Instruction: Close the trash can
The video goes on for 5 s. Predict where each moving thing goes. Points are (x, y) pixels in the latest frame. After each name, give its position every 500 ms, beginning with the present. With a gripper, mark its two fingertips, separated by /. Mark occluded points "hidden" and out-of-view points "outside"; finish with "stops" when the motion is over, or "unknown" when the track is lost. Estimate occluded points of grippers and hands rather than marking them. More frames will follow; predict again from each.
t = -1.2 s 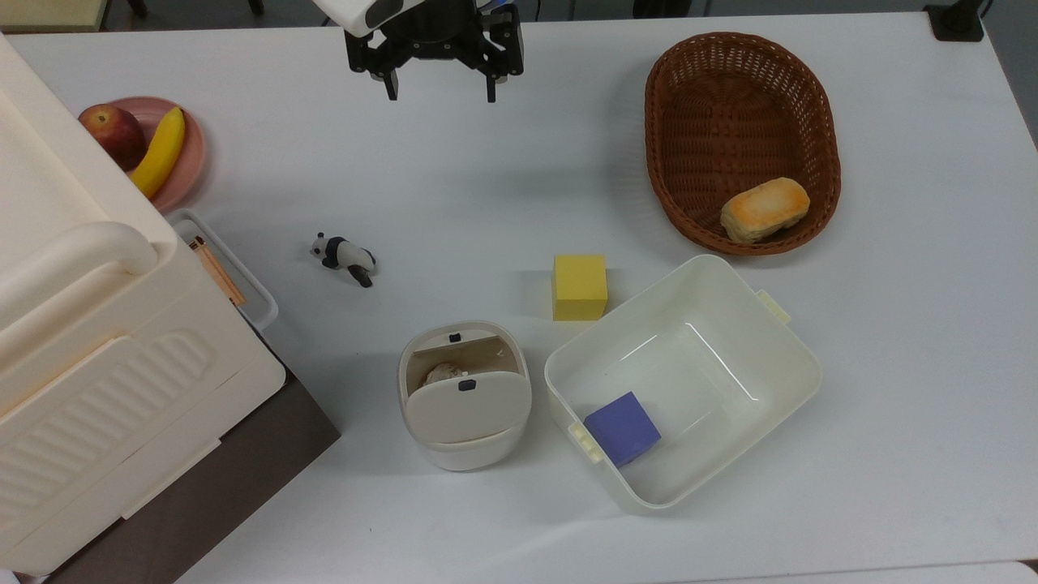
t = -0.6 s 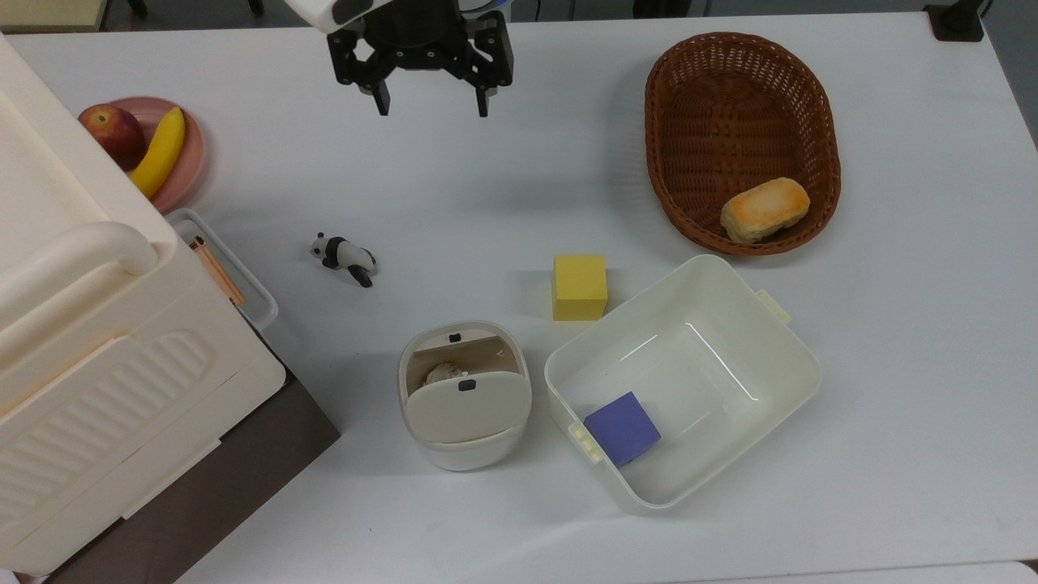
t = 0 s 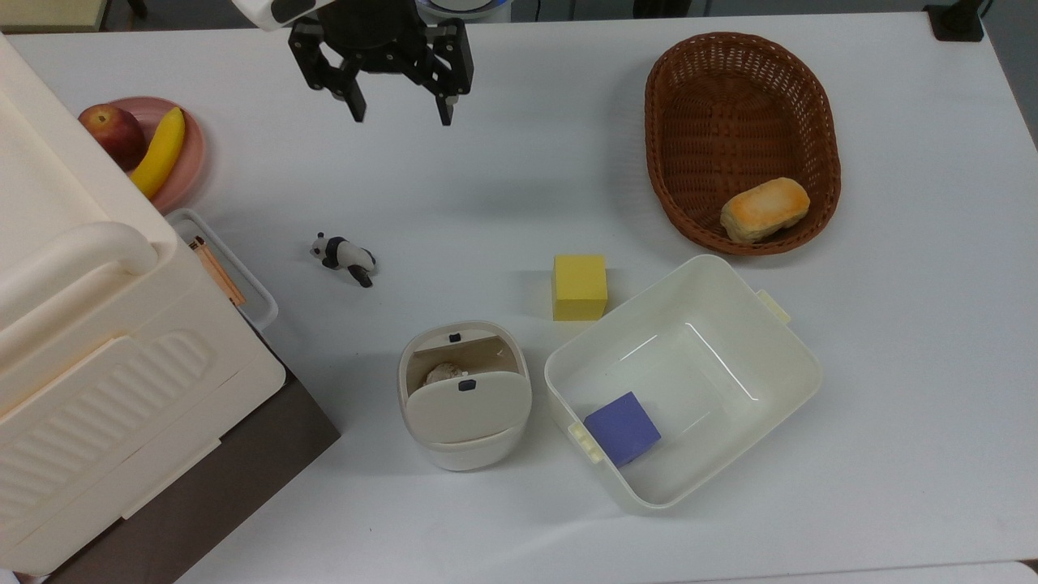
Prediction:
small white lidded trash can: (465, 396) (465, 396) (465, 396) (465, 398) (461, 409) (451, 423) stops
gripper: (367, 117)/(446, 120) (409, 194)/(445, 194) (412, 323)/(441, 324) (431, 377)/(460, 378) (464, 393)/(477, 393) (459, 394)/(463, 394) (463, 394)/(467, 394) (468, 393)/(472, 393) (489, 401)/(496, 402) (463, 404)/(469, 405) (403, 408)/(409, 408)

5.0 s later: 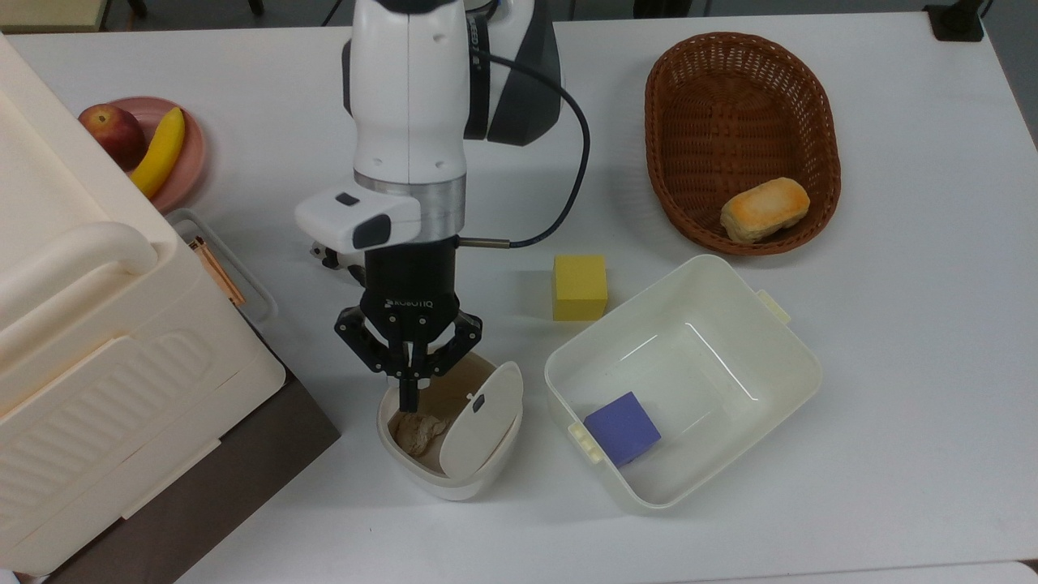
small white lidded trash can: (451, 423) (451, 423) (451, 423) (451, 423) (451, 423) (451, 423) (441, 423) (430, 422) (430, 421) (432, 417) (433, 412)
gripper: (405, 408)/(410, 409) (386, 392)/(391, 393) (462, 380)/(471, 381) (512, 405)/(520, 405) (456, 412)/(461, 412) (446, 410)/(450, 410) (406, 406)/(409, 407) (412, 406)/(415, 406) (414, 406)/(415, 406) (414, 401)/(415, 402) (423, 363)/(426, 363)

